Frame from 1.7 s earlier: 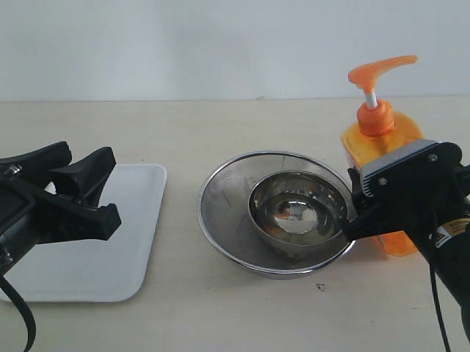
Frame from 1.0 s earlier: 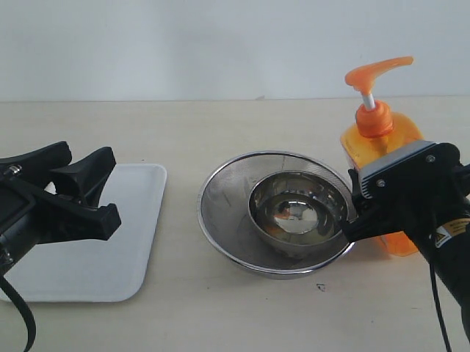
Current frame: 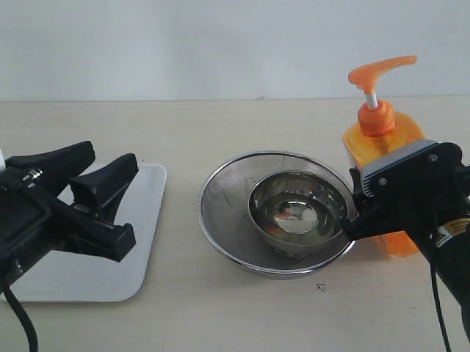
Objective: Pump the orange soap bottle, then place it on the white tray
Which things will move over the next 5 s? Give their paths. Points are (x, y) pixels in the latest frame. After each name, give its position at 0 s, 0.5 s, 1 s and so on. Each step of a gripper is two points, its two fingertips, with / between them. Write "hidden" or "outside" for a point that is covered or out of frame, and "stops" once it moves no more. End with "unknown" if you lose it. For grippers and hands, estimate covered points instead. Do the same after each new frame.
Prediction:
robot's left gripper: (91, 146)/(131, 158) (156, 129)/(160, 131) (207, 5)/(211, 8) (217, 72)/(220, 75) (254, 23)/(256, 26) (372, 23)/(375, 25) outside (448, 52)/(451, 54) (427, 68)/(430, 70) (382, 49)/(385, 51) (371, 63)/(373, 65)

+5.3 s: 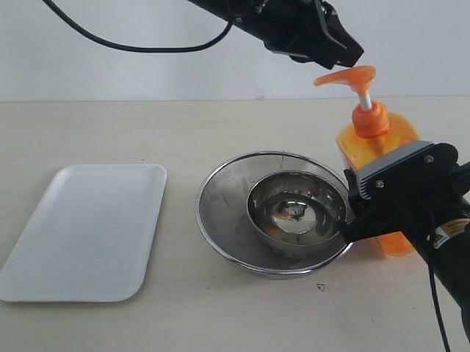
robot's left gripper: (359, 57)/(361, 58) (308, 48)/(310, 50) (321, 49)/(323, 51) (321, 71)/(323, 72) (313, 87)/(316, 89) (320, 87)/(322, 89) (323, 82)/(326, 84) (313, 73)/(315, 75) (321, 98)/(323, 99) (317, 90)/(319, 92) (324, 46)/(327, 48)
robot's right gripper: (348, 172)/(395, 147) (350, 176)/(395, 147) (356, 177)/(401, 147) stops

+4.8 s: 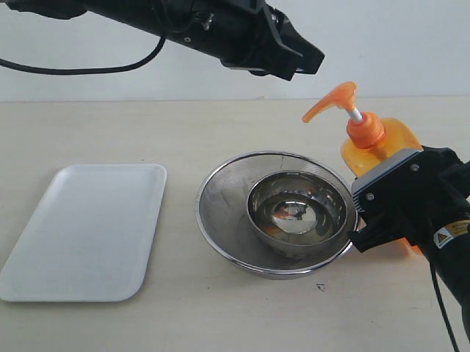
orange soap pump bottle: (386, 176) (386, 176) (386, 176) (388, 176) (390, 176) (393, 176) (398, 177) (402, 178) stops
robot's left gripper: (320, 60)/(322, 62) (331, 58)/(333, 59) (353, 62)/(356, 63) (354, 83)/(357, 84) (356, 84)/(358, 85) (368, 94)/(370, 95) (371, 96)/(374, 97) (377, 106)/(380, 108) (381, 110)/(383, 111) (381, 118)/(384, 120) (380, 119)/(383, 120)
robot's right gripper: (359, 178)/(403, 147) (359, 178)/(403, 147) (359, 178)/(403, 147) (361, 177)/(405, 147) (360, 177)/(404, 147) (366, 178)/(412, 148) (366, 178)/(411, 149) (369, 176)/(415, 148) stops

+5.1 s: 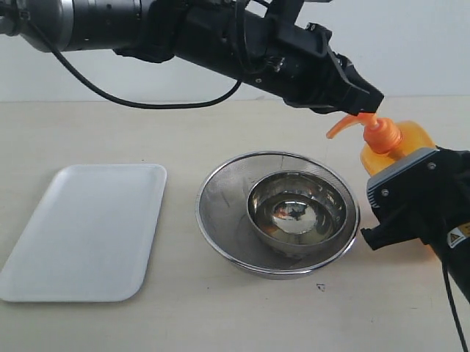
orange soap pump bottle: (404, 180) (373, 176) (376, 174) (381, 172) (386, 171) (387, 171) (393, 174) (401, 179) (402, 190) (394, 186) (384, 177)
steel mesh strainer basin: (277, 214) (273, 215) (267, 216) stops
small steel bowl: (297, 213) (293, 213) (286, 214) stops
robot's left gripper: (380, 115)/(383, 116) (370, 69)/(372, 71) (333, 26)/(335, 27) (329, 64)/(331, 66) (342, 74)/(345, 75) (367, 48)/(370, 50) (373, 93)/(376, 95) (372, 116)/(375, 117) (358, 144)/(360, 145) (369, 108)/(372, 109) (363, 54)/(366, 56)
robot's right gripper: (369, 178)/(416, 150) (335, 181)/(377, 147) (344, 177)/(388, 146) (350, 175)/(395, 145) (357, 172)/(403, 144) (354, 173)/(400, 144) (361, 173)/(407, 144) (366, 175)/(412, 147) (367, 188)/(420, 155) (345, 180)/(395, 146) (343, 172)/(395, 142)

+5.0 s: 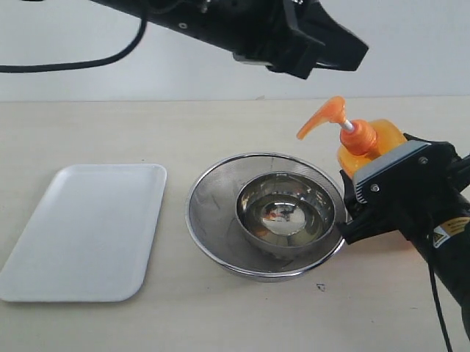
orange soap pump bottle: (384, 177) (389, 170) (399, 165) stops
robot's left gripper: (363, 54)/(366, 56) (249, 5)/(253, 8) (35, 9)/(38, 13) outside outside outside outside outside outside outside outside
robot's right gripper: (343, 172)/(395, 142) (345, 165)/(400, 139) (359, 149)/(419, 136) (369, 145)/(422, 142) stops

